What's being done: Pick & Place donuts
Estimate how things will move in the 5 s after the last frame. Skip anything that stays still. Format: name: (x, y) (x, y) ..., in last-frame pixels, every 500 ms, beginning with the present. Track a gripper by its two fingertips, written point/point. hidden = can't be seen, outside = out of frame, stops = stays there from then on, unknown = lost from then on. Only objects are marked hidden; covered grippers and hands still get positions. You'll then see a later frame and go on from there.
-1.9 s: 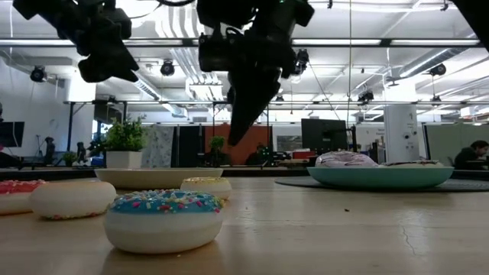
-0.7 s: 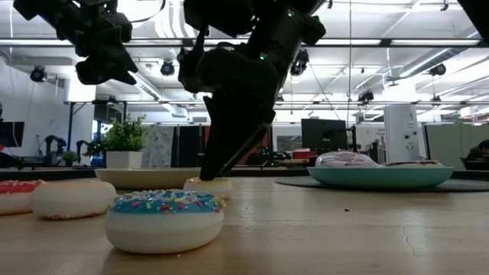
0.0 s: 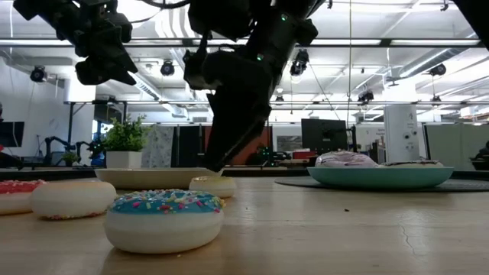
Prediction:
yellow frosted donut: (212, 188) (213, 182) (199, 160) (172, 142) (171, 153) (170, 160) (170, 151) (170, 143) (169, 141) hidden hidden
robot's left gripper: (134, 80)/(135, 72) (132, 82)/(134, 73) (133, 82)/(134, 73) (132, 55)/(133, 46) (126, 64)/(128, 56) (122, 66)/(124, 57) (112, 70)/(113, 61) (141, 112)/(145, 105) (157, 133)/(161, 127) (157, 145)/(160, 140) (148, 119)/(151, 114)
robot's right gripper: (208, 168)/(213, 171) (220, 194)/(224, 194) (204, 151)/(205, 151) (165, 152)/(165, 153) (176, 172)/(181, 171) (171, 164)/(182, 160) (171, 150)/(181, 147) (172, 144)/(182, 143) (165, 139)/(176, 139) (182, 142)/(191, 141) (180, 127)/(180, 128)

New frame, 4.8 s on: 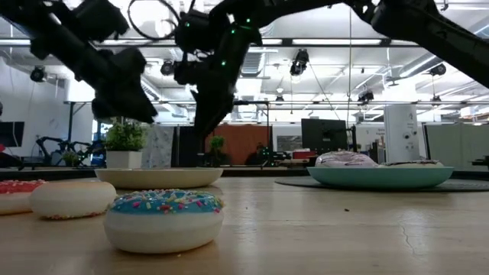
yellow frosted donut: hidden hidden hidden hidden (176, 165) (167, 124) (162, 92) (163, 91) stops
robot's left gripper: (153, 121)/(156, 116) (139, 105)/(143, 99) (137, 93)/(140, 86) (137, 95)/(140, 89) (134, 98)/(138, 93) (135, 95)/(136, 88) (149, 86)/(148, 79) (153, 85)/(151, 79) (151, 90)/(148, 83) (156, 91)/(155, 83) (159, 81)/(155, 70)
robot's right gripper: (195, 136)/(199, 138) (174, 156)/(176, 153) (167, 162)/(170, 158) (173, 176)/(176, 172) (164, 163)/(164, 163) (160, 105)/(160, 105) (159, 82)/(159, 82) (159, 80)/(159, 80) (163, 80)/(163, 80) (163, 76)/(163, 76) (162, 80)/(162, 80)

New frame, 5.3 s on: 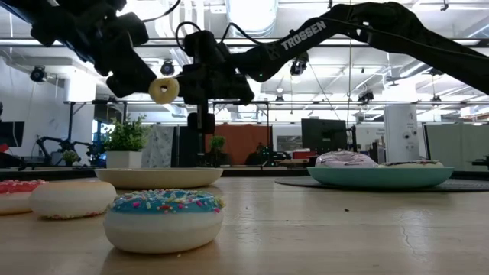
yellow frosted donut: (164, 90) (165, 90) (159, 109) (157, 151) (164, 167) (161, 166) (161, 160) (161, 172) (163, 173) hidden hidden
robot's left gripper: (158, 90)/(154, 79) (159, 91)/(159, 91) (152, 110)/(152, 110) (151, 155)/(151, 155) (156, 167)/(157, 167) (153, 165)/(153, 165) (150, 167)/(151, 166) (153, 172)/(155, 170) (147, 168)/(152, 165) (148, 95)/(150, 88) (129, 75)/(132, 63)
robot's right gripper: (162, 81)/(162, 81) (162, 79)/(162, 79) (164, 89)/(168, 105) (210, 90)/(220, 98) (213, 94)/(223, 101) (214, 95)/(224, 102) (215, 95)/(225, 102) (216, 96)/(226, 103) (217, 97)/(226, 103) (220, 93)/(226, 100) (277, 64)/(271, 80)

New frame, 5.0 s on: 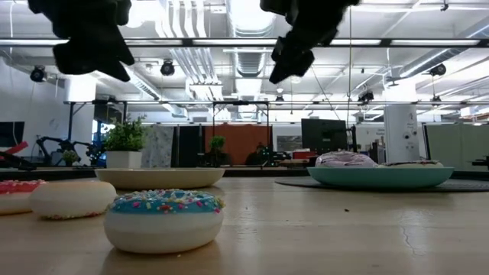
blue sprinkled donut: (164, 222) (164, 222) (164, 222) (168, 210) (176, 181) (184, 152) (191, 145) hidden hidden hidden hidden
robot's left gripper: (129, 75)/(132, 63) (105, 80)/(105, 66) (89, 85)/(84, 72) (79, 85)/(70, 72) (76, 89)/(68, 77) (75, 53)/(69, 36) (94, 35)/(92, 18) (101, 35)/(101, 20) (101, 39)/(102, 23) (71, 60)/(67, 43) (19, 128)/outside
robot's right gripper: (277, 64)/(271, 80) (245, 111)/(244, 133) (184, 166)/(206, 183) (177, 210)/(203, 212) (184, 207)/(187, 207) (185, 106)/(185, 106) (195, 144)/(195, 144) (195, 173)/(195, 173) (193, 170)/(201, 170) (191, 117)/(201, 120) (225, 87)/(236, 93)

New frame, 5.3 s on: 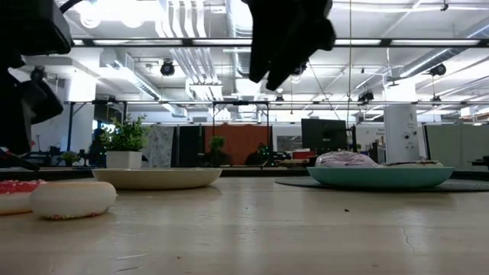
red frosted donut: (15, 197) (15, 197) (17, 195) (82, 156) (168, 145) (188, 168) (190, 173) hidden hidden hidden hidden
robot's left gripper: (10, 146)/outside (13, 185)/outside (21, 208)/(9, 207) (85, 140)/(85, 140) (178, 142)/(178, 142) (201, 164)/(201, 164) (197, 174)/(198, 174) (187, 128)/(189, 122) (113, 107)/(95, 102) (68, 148)/(20, 149) (64, 201)/(8, 216)
robot's right gripper: (253, 83)/(267, 89) (273, 100)/(288, 102) (274, 101)/(288, 103) (274, 91)/(288, 94) (291, 65)/(306, 69) (300, 77)/(313, 79) (302, 78)/(315, 80) (296, 76)/(309, 79) (270, 74)/(283, 78) (272, 75)/(285, 80) (275, 80)/(288, 85)

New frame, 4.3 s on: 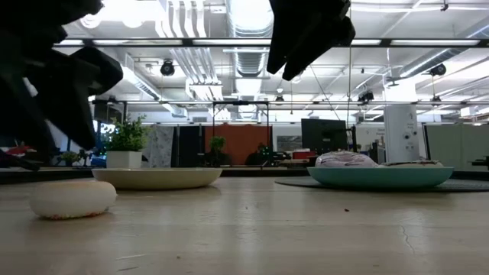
cream donut with sprinkles: (73, 200) (77, 201) (86, 165) (104, 74) (134, 0) hidden (170, 0) (177, 2) (184, 8) (188, 45) (176, 122)
robot's left gripper: (82, 143)/(48, 144) (58, 187)/(3, 199) (86, 200)/(63, 208) (103, 96)/(102, 96) outside outside outside outside outside (180, 32)/(175, 6) outside
robot's right gripper: (271, 74)/(284, 79) (273, 78)/(286, 83) (276, 82)/(289, 87) (255, 65)/(267, 76) outside outside outside/(205, 9) outside outside (204, 26)/(204, 27) (171, 123)/(171, 124)

